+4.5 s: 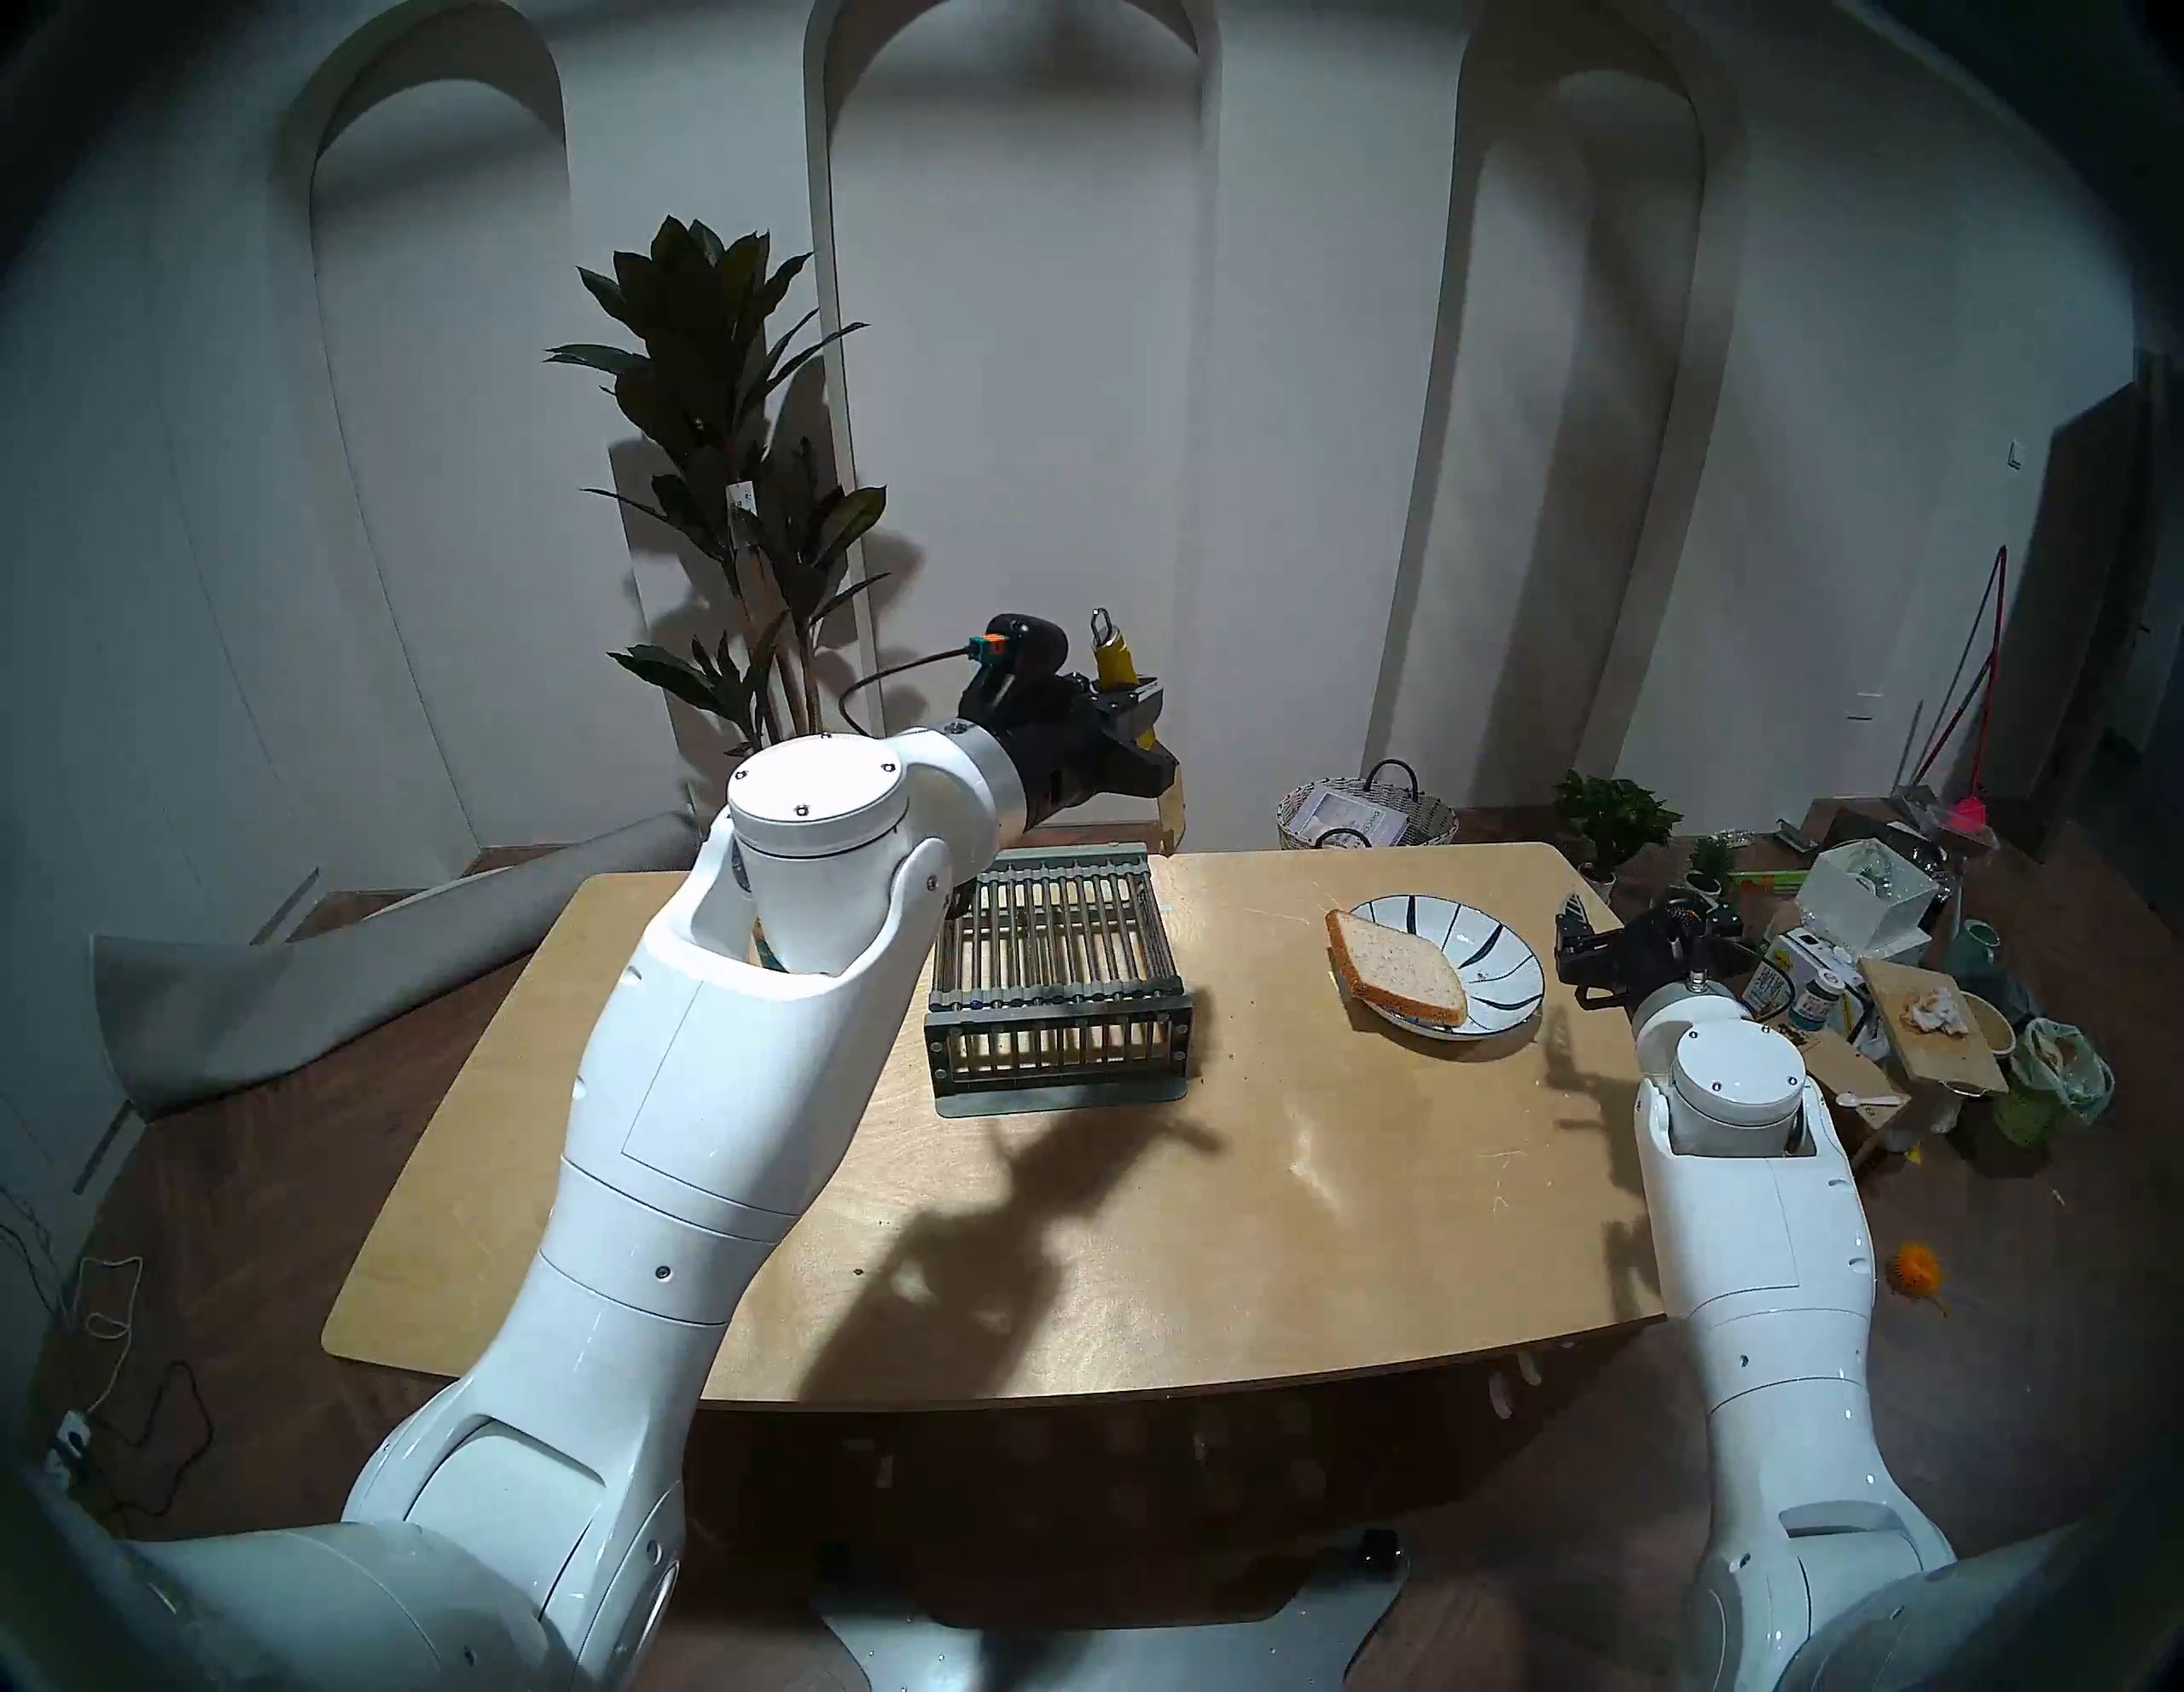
yellow-handled knife: [1140, 730] [1181, 728] [1208, 731] [1215, 733] [1215, 754] [1240, 788] [1265, 825] [1283, 832] [1290, 839] [1317, 884] [1307, 890]
robot's left gripper: [1145, 679]/[1152, 681] [1188, 689]/[1194, 690] [1196, 670]/[1202, 669] [1185, 675]/[1191, 672] [1182, 704]/[1186, 701] [1206, 742]/[1211, 739] [1228, 786]/[1232, 782] [1241, 788]/[1246, 784] [1241, 797]/[1246, 793] [1267, 843]/[1271, 838] [1255, 852]/[1259, 848]
robot's right gripper: [1653, 879]/[1560, 887] [1644, 944]/[1558, 939] [1622, 981]/[1541, 965] [1617, 991]/[1538, 969] [1605, 994]/[1528, 968] [1591, 999]/[1517, 970] [1575, 1012]/[1504, 980] [1558, 1008]/[1507, 985] [1537, 1003]/[1503, 986] stops

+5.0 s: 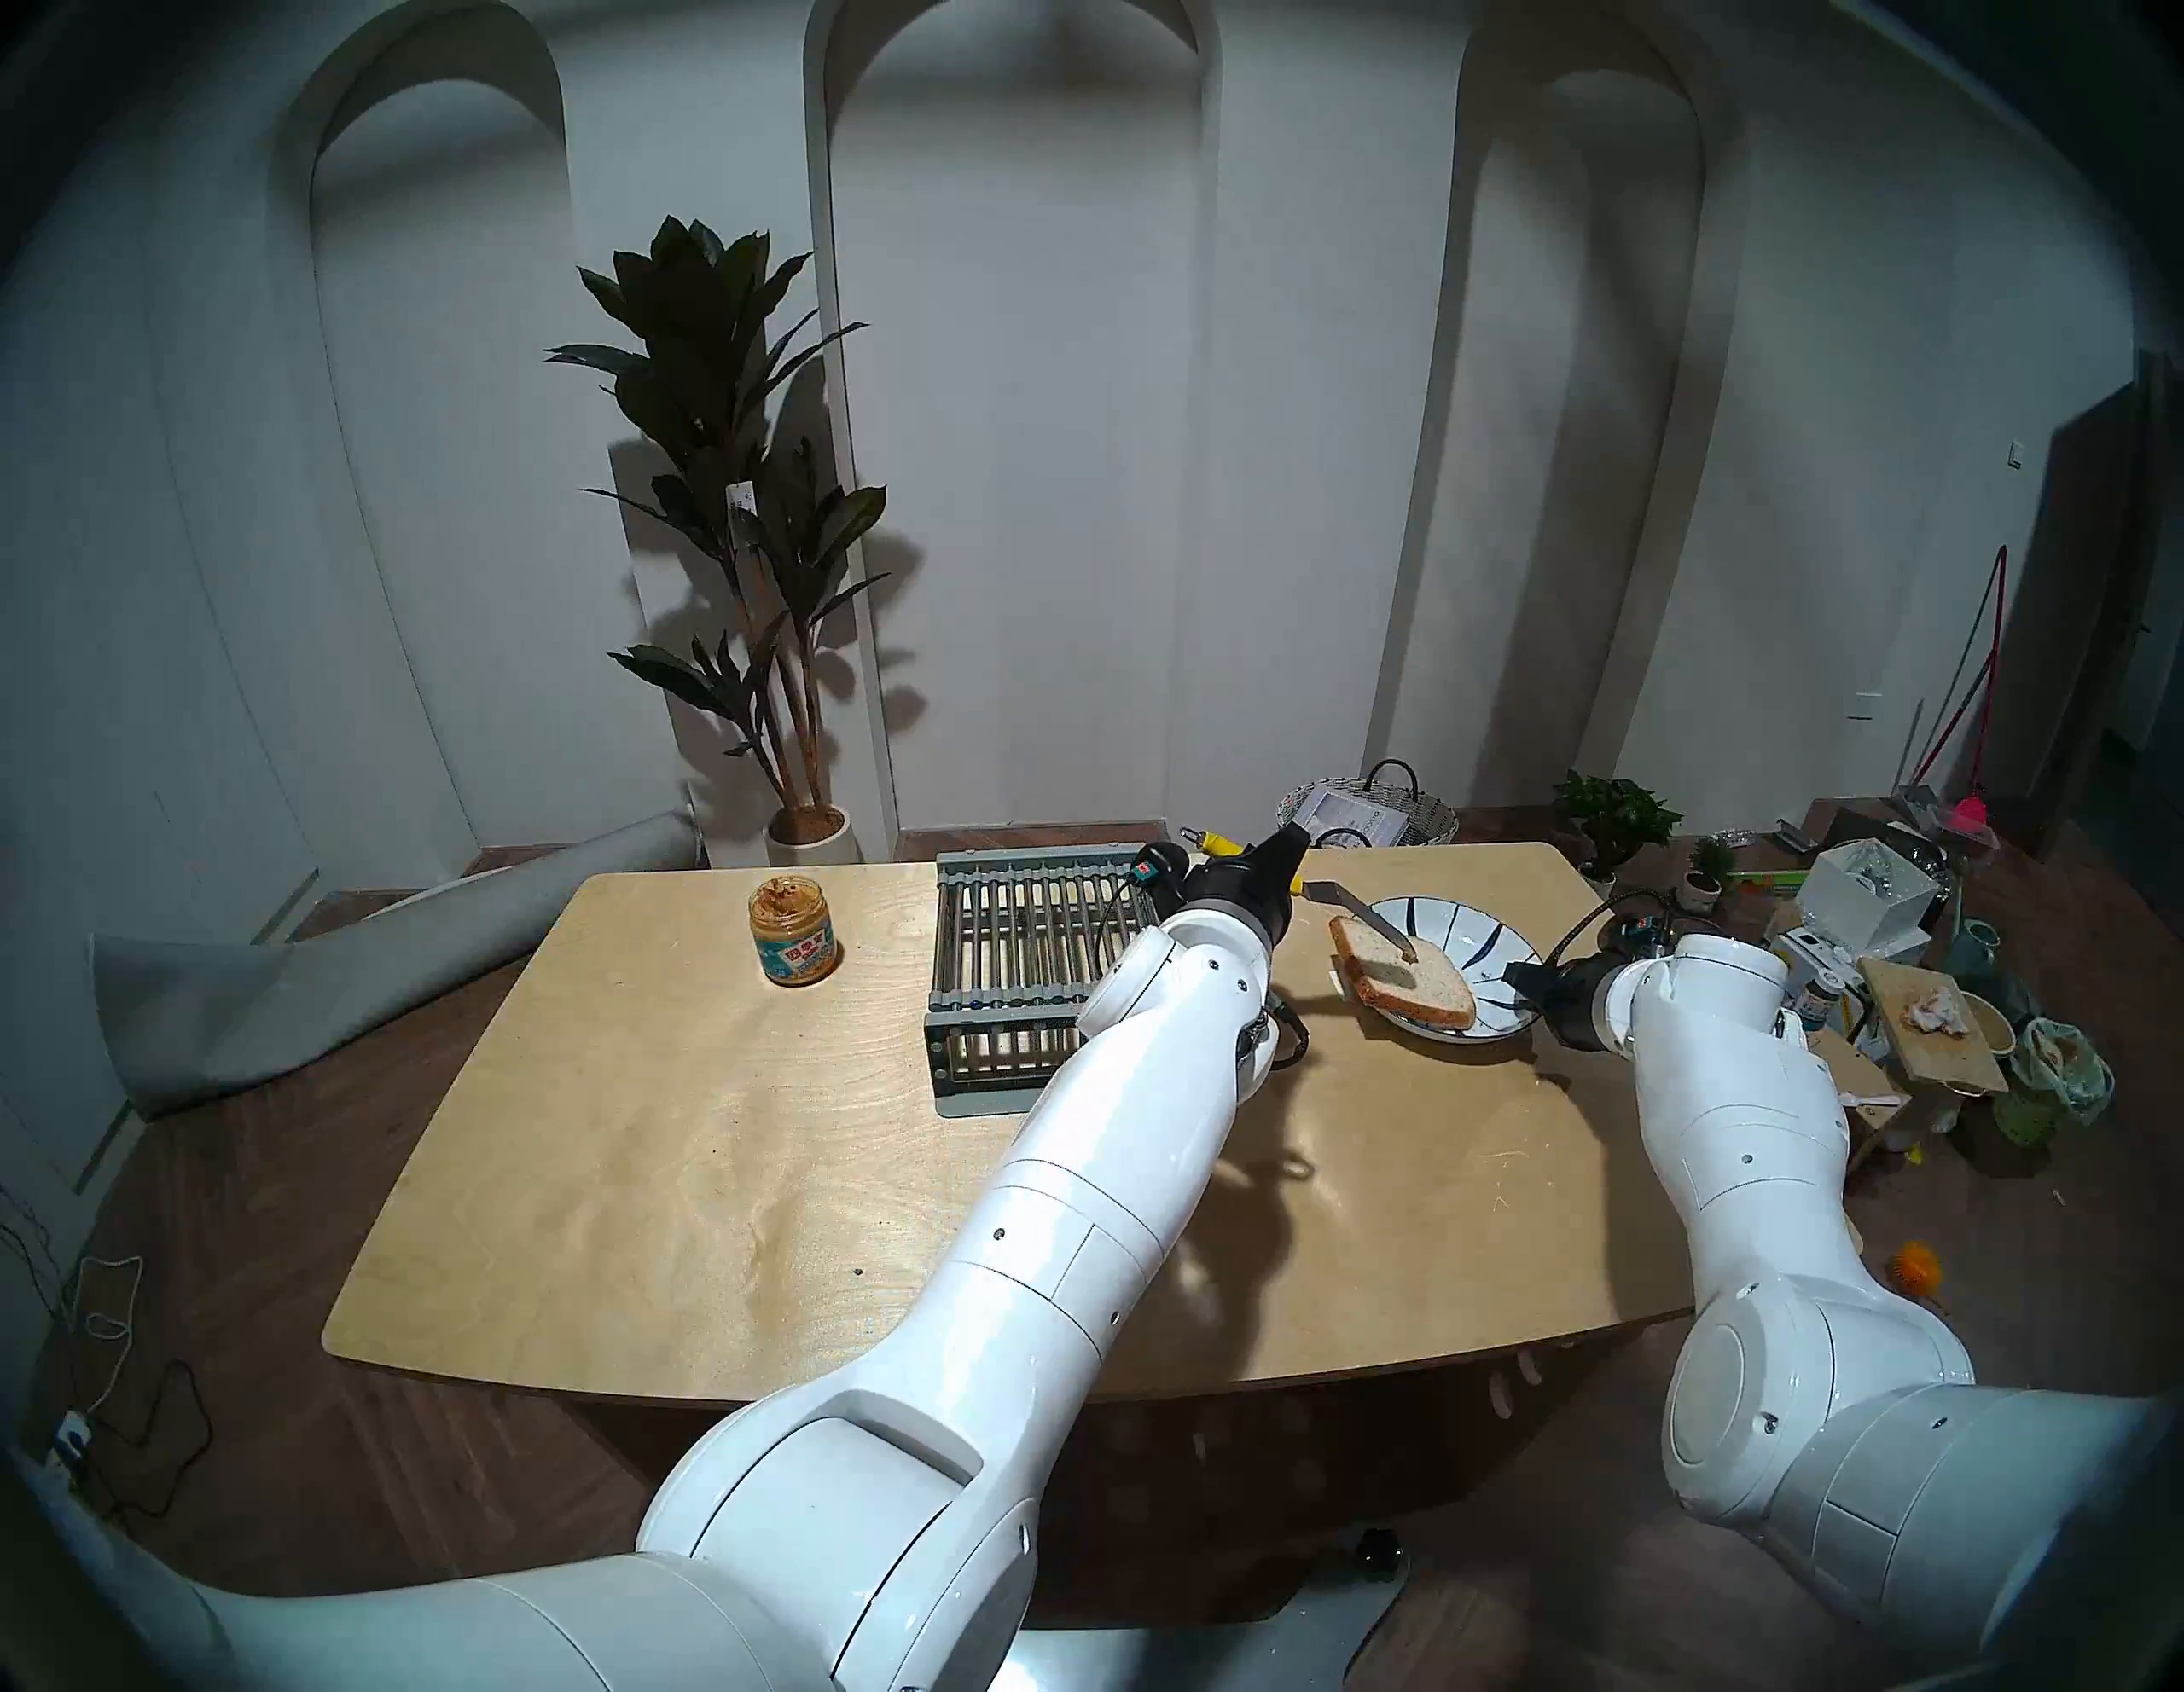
yellow-handled knife: [1307, 890] [1319, 905] [1326, 919] [1325, 927] [1321, 927] [1321, 935] [1304, 942] stops
robot's left gripper: [1255, 852]/[1259, 848] [1275, 876]/[1278, 871] [1272, 898]/[1275, 894] [1273, 888]/[1277, 884] [1265, 896]/[1269, 891] [1269, 904]/[1273, 899] [1253, 912]/[1256, 907] [1233, 921]/[1236, 916] [1231, 915]/[1235, 911] stops

